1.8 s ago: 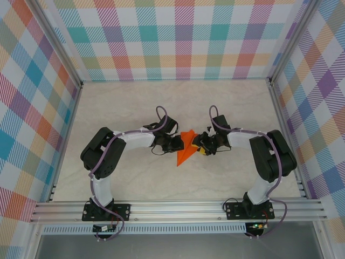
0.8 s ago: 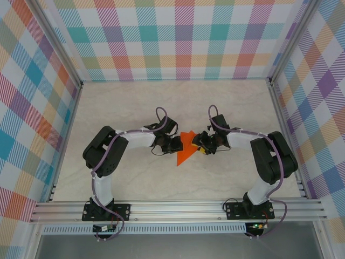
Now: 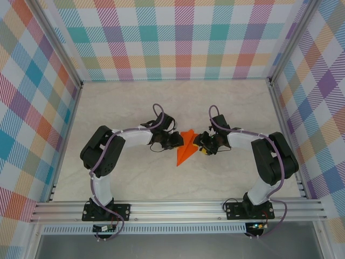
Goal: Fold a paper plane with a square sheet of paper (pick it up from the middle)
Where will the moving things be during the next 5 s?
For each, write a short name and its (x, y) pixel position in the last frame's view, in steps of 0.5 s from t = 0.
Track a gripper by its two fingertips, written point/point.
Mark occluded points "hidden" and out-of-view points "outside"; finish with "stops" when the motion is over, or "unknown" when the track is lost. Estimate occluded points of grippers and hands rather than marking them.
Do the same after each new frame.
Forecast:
robot's right gripper: (194, 145)/(200, 150) (193, 144)/(199, 150) (193, 144)/(198, 149) (191, 143)/(195, 148) (194, 142)/(199, 148) (193, 145)/(199, 150) (193, 145)/(198, 150) (192, 145)/(197, 149) (187, 142)/(191, 147) stops

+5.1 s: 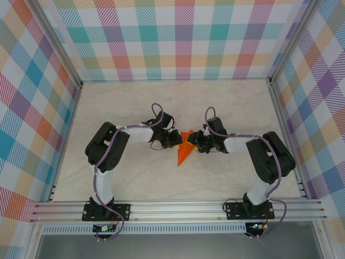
orange folded paper: (186, 145) (185, 145) (185, 145) (185, 144) (186, 145) (204, 148) (192, 151) (182, 153) stops
robot's left gripper: (180, 144)/(181, 143) (180, 143)/(181, 143) (179, 143)/(180, 143) (179, 144)/(180, 143) (174, 141)/(177, 140) (153, 144)/(157, 143) (140, 148)/(144, 146) (144, 150)/(149, 148) (156, 152)/(160, 149) (162, 152)/(167, 150) (168, 154)/(174, 151)
robot's right gripper: (187, 141)/(191, 146) (185, 141)/(187, 143) (186, 140)/(189, 144) (184, 141)/(187, 144) (186, 142)/(186, 143) (202, 137)/(203, 137) (183, 149)/(188, 147) (177, 143)/(187, 143) (182, 153)/(182, 153) (185, 156)/(185, 156) (188, 158)/(188, 158)

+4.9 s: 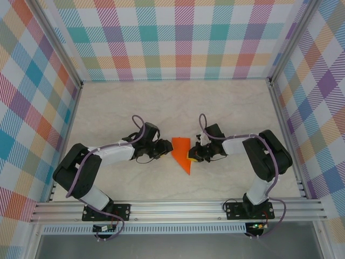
robot's left gripper: (167, 153)/(172, 150) (171, 156)/(176, 153) (177, 153)/(179, 152) (178, 151)/(178, 151) (179, 149)/(179, 149) (179, 149)/(179, 149) (179, 149)/(179, 149) (180, 149)/(180, 149) (175, 150)/(179, 147) (167, 145)/(175, 140) (173, 146)/(180, 142)
robot's right gripper: (188, 158)/(188, 158) (188, 158)/(188, 158) (188, 157)/(188, 158) (193, 145)/(197, 147) (185, 165)/(191, 161) (184, 167)/(189, 161) (180, 161)/(185, 157) (183, 159)/(185, 157) (185, 159)/(185, 158) (188, 157)/(188, 157) (188, 156)/(188, 156)

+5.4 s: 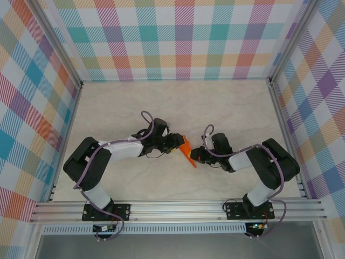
robot's left gripper: (179, 147)/(185, 143) (185, 148)/(190, 145) (186, 147)/(192, 144) stops
robot's right gripper: (189, 155)/(189, 155) (190, 155)/(190, 155) (191, 155)/(192, 156) (191, 156)/(196, 157) (190, 158)/(194, 158) (191, 157)/(194, 157) (191, 157)/(191, 157) (187, 156)/(187, 156) stops

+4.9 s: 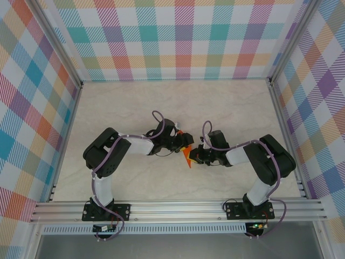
robot's right gripper: (188, 157)/(188, 157) (189, 157)/(190, 157) (190, 160)/(192, 161) (187, 158)/(190, 159) (190, 160)/(192, 161) (191, 162)/(191, 162) (189, 161)/(190, 161) (189, 164)/(190, 165) stops

